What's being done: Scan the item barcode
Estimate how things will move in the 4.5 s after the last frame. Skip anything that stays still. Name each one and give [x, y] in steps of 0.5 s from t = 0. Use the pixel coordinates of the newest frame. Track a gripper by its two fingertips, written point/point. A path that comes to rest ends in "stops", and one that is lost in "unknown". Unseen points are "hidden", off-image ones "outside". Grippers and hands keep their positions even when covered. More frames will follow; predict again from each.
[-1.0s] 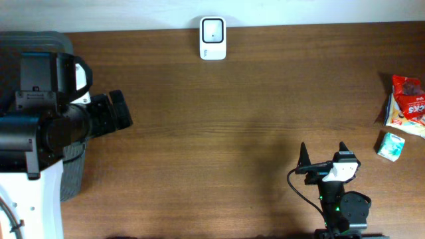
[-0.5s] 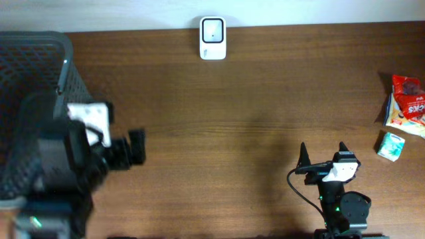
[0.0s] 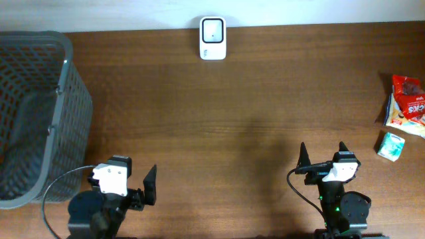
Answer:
robot's left gripper: [118, 159]/[155, 165] [117, 142]/[155, 149] [120, 149]/[155, 153] [112, 151]/[148, 151] stops

